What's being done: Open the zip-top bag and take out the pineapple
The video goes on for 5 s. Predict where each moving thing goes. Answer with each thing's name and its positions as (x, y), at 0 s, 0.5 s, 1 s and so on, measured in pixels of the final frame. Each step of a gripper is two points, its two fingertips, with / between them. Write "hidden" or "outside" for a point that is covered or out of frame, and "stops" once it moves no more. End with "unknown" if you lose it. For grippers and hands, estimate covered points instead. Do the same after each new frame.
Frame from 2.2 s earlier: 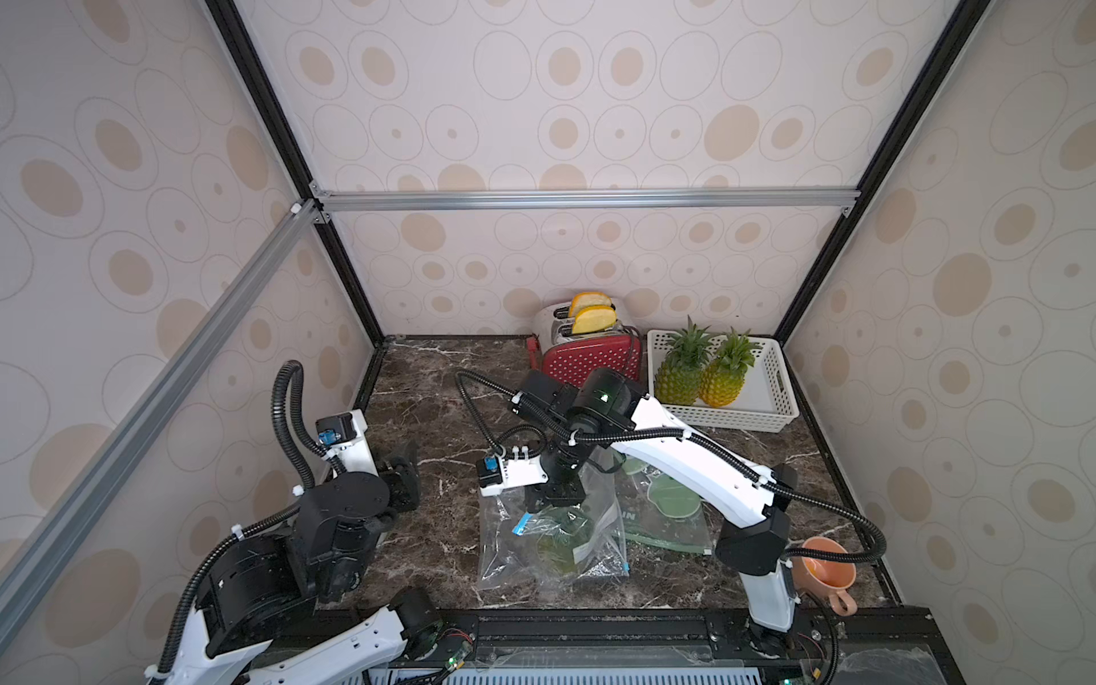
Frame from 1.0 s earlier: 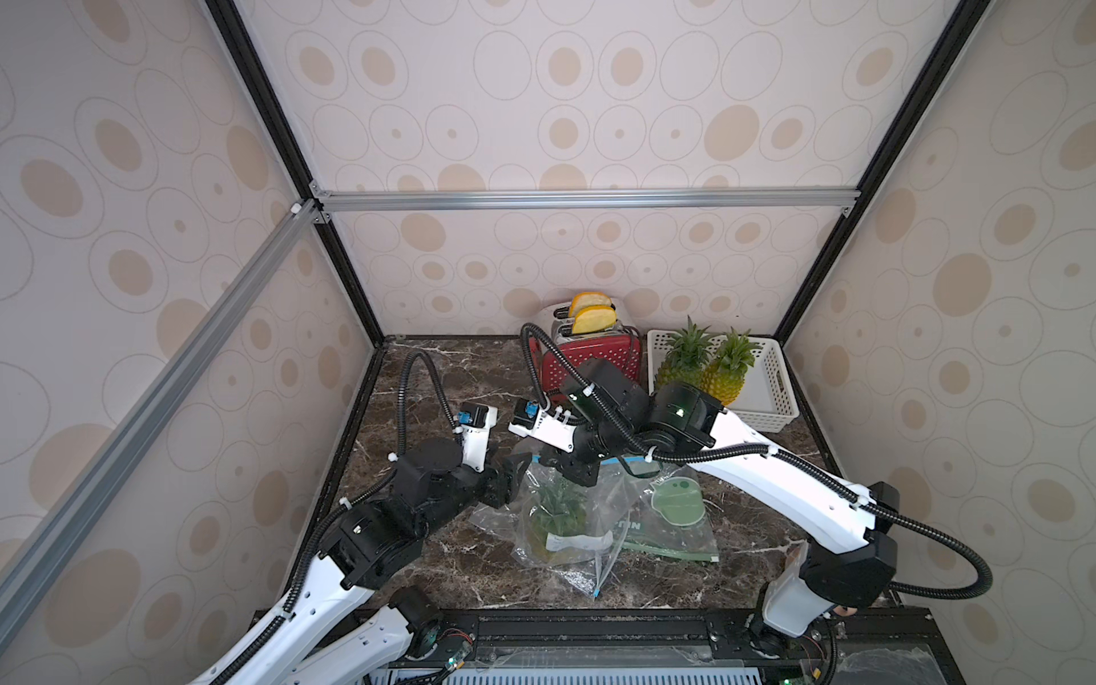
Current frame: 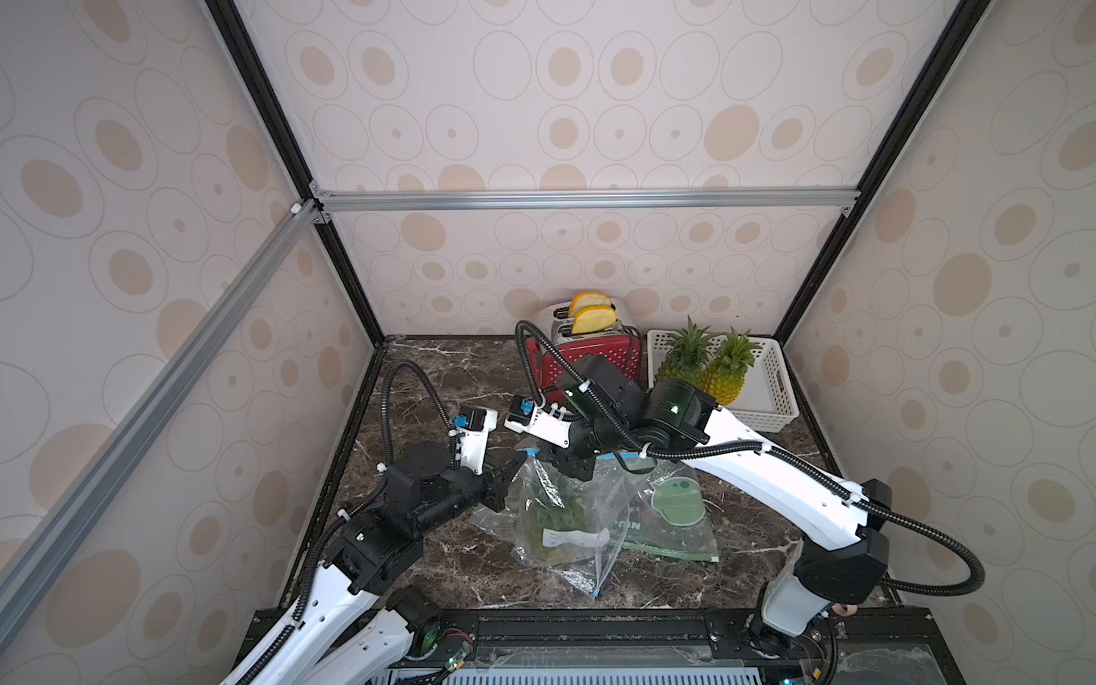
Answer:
clear plastic bag with white label: (551, 531) (551, 531) (551, 531) (557, 532) (572, 536) stops
robot's left gripper: (523, 453)/(523, 453) (511, 452)/(511, 452) (510, 452)/(510, 452) (499, 452)/(499, 452) (496, 444)/(496, 444) (511, 439)/(511, 439) (528, 439)/(528, 439) (523, 449)/(523, 449) (522, 451)/(522, 451) (504, 454)/(515, 463) (491, 466)/(504, 476)
robot's right gripper: (539, 459)/(542, 451) (537, 459)/(541, 449) (535, 456)/(536, 453) (541, 457)/(542, 454) (636, 465)/(637, 463) (658, 478)/(663, 470) (619, 446)/(621, 444) (573, 460)/(575, 459) (562, 472)/(573, 467) (552, 484)/(585, 476) (535, 495)/(575, 489)

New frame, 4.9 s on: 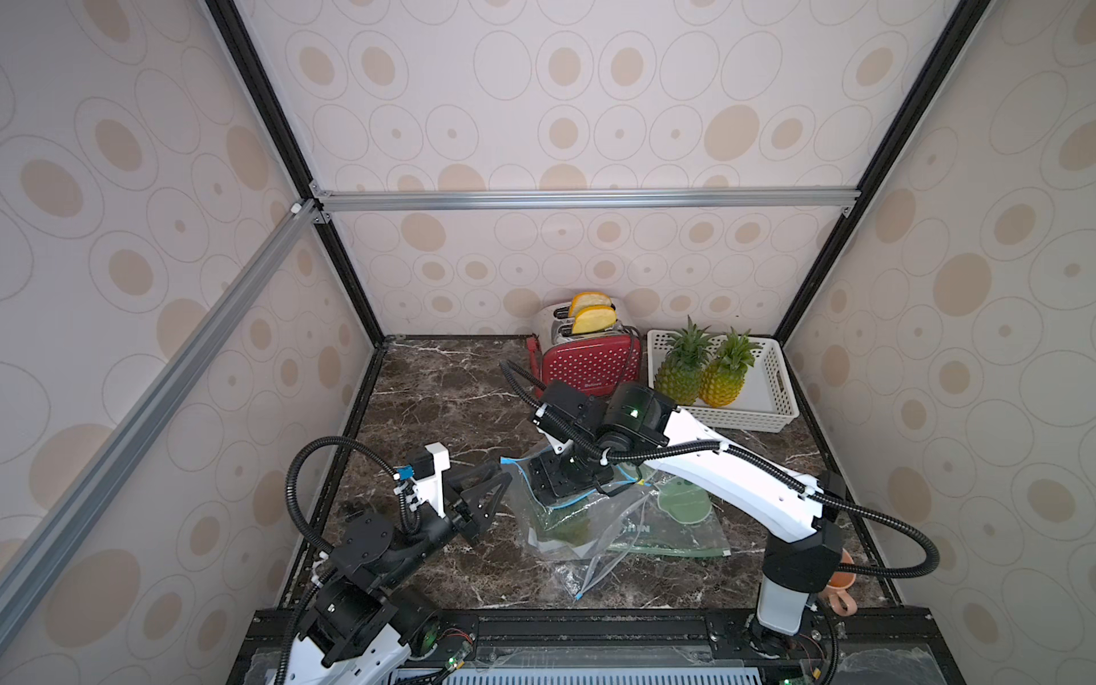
clear zip-top bag with blue zipper: (579, 510) (579, 514) (575, 505) (590, 489) (604, 474) (615, 462) (636, 454) (641, 447) (631, 436) (624, 421) (600, 427)
pineapple: (562, 522) (562, 526) (562, 521) (577, 500) (592, 479) (603, 466) (621, 453) (629, 434) (634, 397) (646, 375) (639, 388)
clear plastic bag with white label: (579, 536) (579, 536) (575, 536) (589, 519) (603, 502) (609, 492) (626, 487) (629, 488) (628, 489) (620, 490) (595, 491)
green-printed zip bag: (664, 502) (664, 502) (664, 500) (675, 497) (686, 494) (691, 493) (701, 492) stops
robot's left gripper: (495, 464)/(508, 474) (483, 474)/(496, 485) (487, 475)/(500, 484) (495, 482)/(515, 482) (544, 480)/(544, 480) (570, 472)/(570, 472) (590, 469)/(590, 469) (599, 472)/(599, 472) (597, 473)/(597, 473) (588, 480)/(588, 480) (515, 453)/(526, 447)
robot's right gripper: (536, 492)/(574, 486) (540, 508)/(585, 502) (561, 503)/(567, 502) (591, 478)/(597, 478) (608, 463)/(613, 462) (609, 456)/(614, 455) (622, 448)/(627, 447) (631, 437)/(636, 436) (646, 393)/(651, 392) (673, 382)/(678, 381) (659, 394)/(663, 394)

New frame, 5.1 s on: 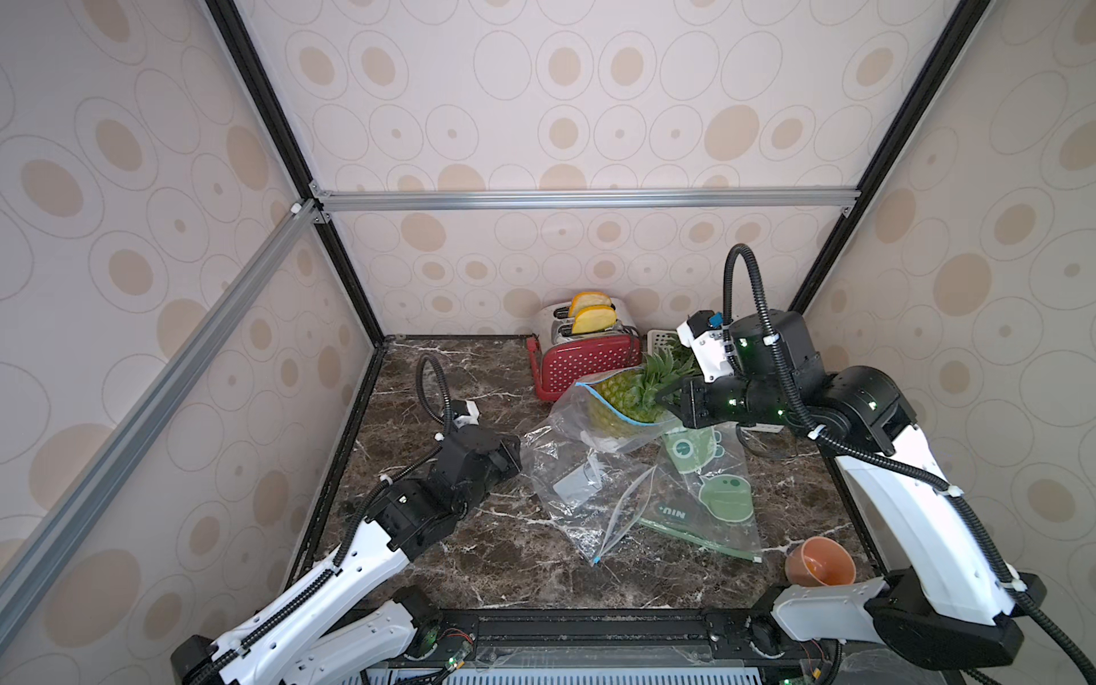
clear zip-top bag with blue zipper: (594, 430) (591, 420) (613, 406) (620, 404) (620, 399) (626, 403) (612, 415) (582, 429) stops
pineapple: (637, 392) (656, 397) (649, 397) (646, 390) (659, 368) (685, 345) (729, 330) (768, 344) (793, 356) (795, 364) (797, 372)
clear plastic bag with white label: (589, 491) (584, 481) (575, 476) (575, 476) (575, 478) (575, 479) (559, 489) (538, 500) stops
robot's left gripper: (508, 446)/(518, 440) (534, 446)/(541, 442) (575, 405)/(577, 404) (582, 416)/(582, 416) (584, 419)/(584, 419) (584, 419)/(584, 419) (554, 438)/(554, 438) (512, 375)/(536, 367) (509, 371)/(535, 364) (516, 373)/(540, 367) (518, 377)/(542, 370)
robot's right gripper: (658, 398)/(663, 398) (672, 398)/(676, 399) (663, 388)/(667, 389) (657, 382)/(661, 383) (679, 362)/(683, 362) (708, 341)/(713, 342) (747, 338)/(753, 338) (772, 340)/(778, 340) (791, 343)/(797, 343) (806, 375)/(810, 377) (809, 372)/(813, 375)

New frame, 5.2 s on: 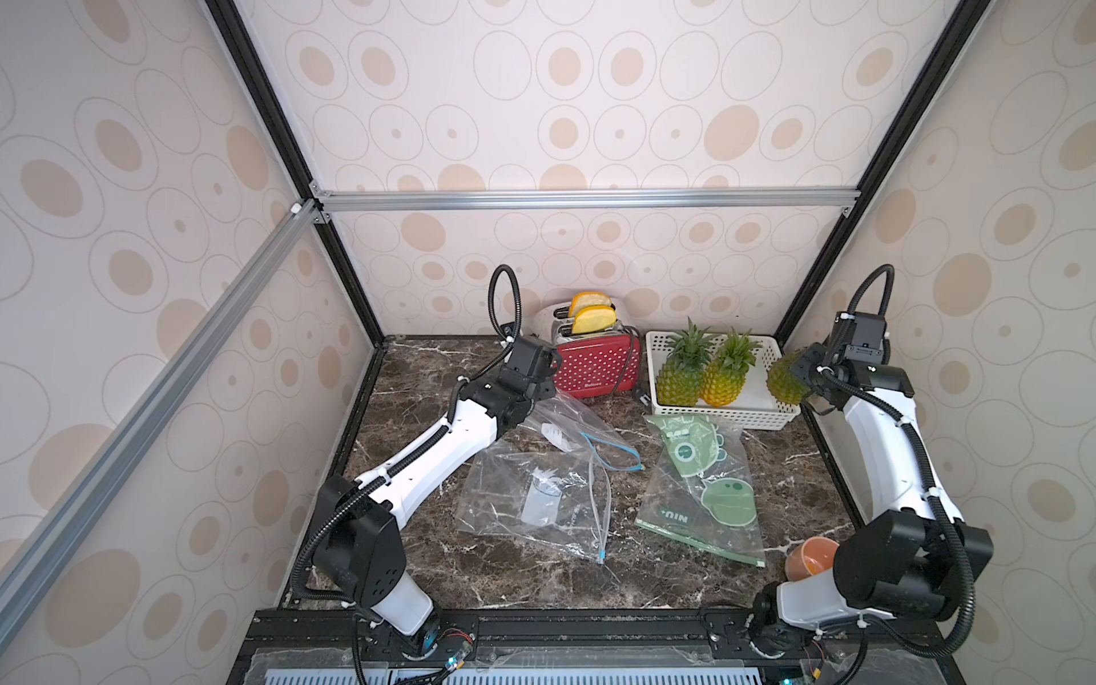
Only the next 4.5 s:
pineapple: (798, 375) (784, 377) (772, 384) stops
robot's left gripper: (518, 377)/(542, 371) (520, 380)/(543, 373) (519, 383)/(543, 376) (509, 387)/(550, 380) (454, 401)/(497, 397) (423, 417)/(466, 415) (389, 449)/(434, 441) (393, 447)/(436, 440) (403, 437)/(445, 431) (405, 430)/(446, 425)
robot's right gripper: (808, 369)/(811, 372) (795, 370)/(798, 373) (781, 379)/(784, 383) (775, 361)/(792, 381) (778, 375)/(820, 400) (746, 461)/(792, 473) (742, 445)/(786, 454) (734, 434)/(776, 441) (716, 427)/(757, 428) (714, 429)/(754, 429)

